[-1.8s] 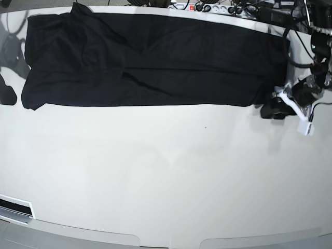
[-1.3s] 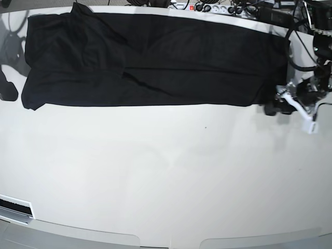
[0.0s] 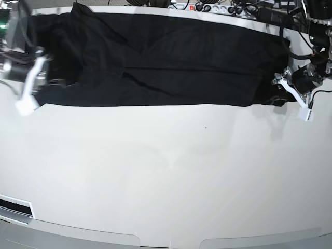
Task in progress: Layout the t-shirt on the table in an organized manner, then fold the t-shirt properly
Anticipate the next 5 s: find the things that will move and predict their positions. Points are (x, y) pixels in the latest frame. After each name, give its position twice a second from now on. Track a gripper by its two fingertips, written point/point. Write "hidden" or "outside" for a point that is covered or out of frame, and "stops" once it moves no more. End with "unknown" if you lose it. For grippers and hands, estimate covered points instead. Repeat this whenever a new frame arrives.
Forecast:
robot's left gripper: (279, 103)/(268, 102) (281, 106)/(270, 105) (281, 107)/(270, 106) (280, 107)/(270, 106) (280, 107)/(270, 106) (281, 108)/(270, 108) stops
robot's right gripper: (76, 82)/(75, 83) (134, 62)/(129, 71) (163, 72)/(151, 92) (162, 81)/(152, 92) (158, 83)/(158, 84) (169, 77)/(169, 78) (181, 69)/(171, 89) (165, 80)/(152, 97) (163, 82)/(155, 94) (165, 74)/(164, 76) (175, 53)/(174, 54)

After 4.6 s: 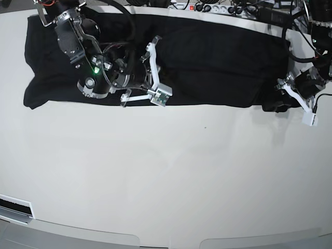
robot's left gripper: (281, 109)/(270, 108) (280, 110)/(270, 109) (281, 115)/(270, 114) (277, 112)/(277, 112) (277, 113)/(276, 113) (276, 115)/(276, 115) (276, 113)/(269, 112) (279, 123)/(266, 125) (257, 111)/(248, 110) (261, 112)/(260, 112) (262, 115)/(261, 115)
robot's right gripper: (171, 71)/(171, 72) (175, 49)/(174, 51) (169, 61)/(162, 73) (130, 97)/(120, 107) (160, 63)/(151, 77) (155, 78)/(143, 90) (140, 89)/(126, 100) (140, 89)/(127, 100) (141, 90)/(128, 101) (120, 97)/(106, 106) (109, 82)/(108, 83)

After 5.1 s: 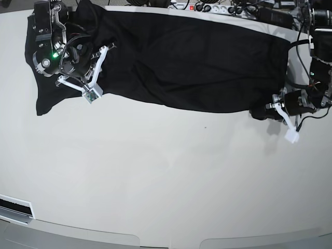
black t-shirt: (154, 60) (154, 59) (153, 59) (154, 58) (156, 58) (156, 58) (156, 58) (156, 58) (156, 58) (156, 58) (165, 60)
robot's left gripper: (260, 115)/(259, 115) (265, 125)/(264, 125) (273, 97)/(272, 97) (285, 97)/(284, 96) (293, 99)/(292, 99) (296, 88)/(289, 84) (312, 102)/(302, 99) (315, 82)/(306, 81) (296, 73)/(288, 75) (275, 73)/(266, 74) (268, 74)/(260, 73)
robot's right gripper: (109, 76)/(108, 76) (109, 76)/(108, 76) (109, 80)/(108, 80) (108, 79)/(108, 79) (102, 81)/(102, 81) (110, 81)/(110, 81) (111, 84)/(110, 85) (110, 85)/(110, 85) (112, 85)/(111, 85) stops

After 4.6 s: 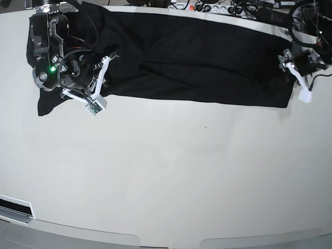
black t-shirt: (156, 58) (168, 60) (180, 63) (196, 65) (195, 66) (183, 67) (176, 67) (169, 67) (164, 66) stops
robot's left gripper: (269, 73)/(262, 73) (263, 72)/(256, 72) (284, 78)/(283, 78) (306, 91)/(305, 91) (301, 95)/(300, 95) (272, 88)/(271, 88) (235, 92)/(234, 91) (227, 93)/(222, 89) (219, 94)/(213, 88) (206, 95)/(196, 87) (209, 106)/(201, 98)
robot's right gripper: (112, 85)/(111, 85) (114, 85)/(113, 85) (108, 117)/(107, 117) (120, 84)/(119, 85) (117, 72)/(116, 72) (117, 73)/(117, 73) (118, 73)/(117, 73) (118, 72)/(118, 73) (118, 73)/(118, 73) (119, 76)/(119, 76) (120, 75)/(119, 76)

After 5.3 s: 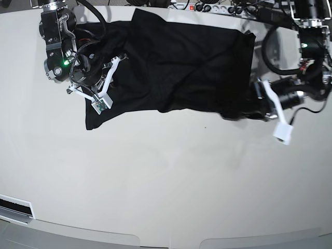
robot's left gripper: (228, 114)/(227, 114) (279, 107)/(279, 107) (269, 97)/(256, 92) (247, 99)/(232, 94) (231, 88)/(222, 84) (214, 81)/(213, 80) (206, 70)/(206, 69) (209, 64)/(204, 57) (197, 49)/(197, 49) (198, 57)/(193, 48) (223, 78)/(223, 78)
robot's right gripper: (120, 76)/(119, 76) (120, 76)/(119, 76) (124, 76)/(123, 76) (125, 75)/(124, 75) (125, 75)/(125, 75) (125, 75)/(125, 75) (125, 75)/(125, 75) (125, 75)/(125, 75) (125, 75)/(125, 75) (133, 98)/(123, 105) (119, 128)/(108, 134)

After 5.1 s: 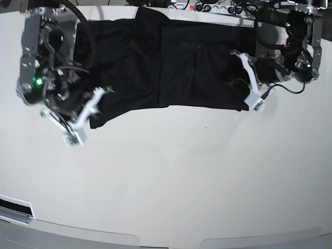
black t-shirt: (164, 64) (165, 64) (167, 65) (169, 65) (147, 69) (125, 72) (115, 85) (140, 86) (168, 72) (181, 61) (186, 57)
robot's left gripper: (230, 80)/(230, 80) (241, 78)/(241, 78) (256, 81)/(256, 81) (255, 82)/(255, 81) (255, 82)/(254, 82) (245, 100)/(245, 100) (253, 106)/(253, 106) (248, 106)/(248, 106) (246, 105)/(246, 105) (246, 107)/(246, 107) (239, 106)/(239, 106)
robot's right gripper: (107, 119)/(96, 124) (69, 82)/(50, 83) (86, 83)/(71, 82) (115, 74)/(103, 75) (144, 65)/(135, 68) (115, 75)/(113, 77) (67, 112)/(65, 114) (140, 83)/(138, 85) (206, 55)/(191, 77) (219, 57)/(207, 86) (199, 111)/(198, 112)

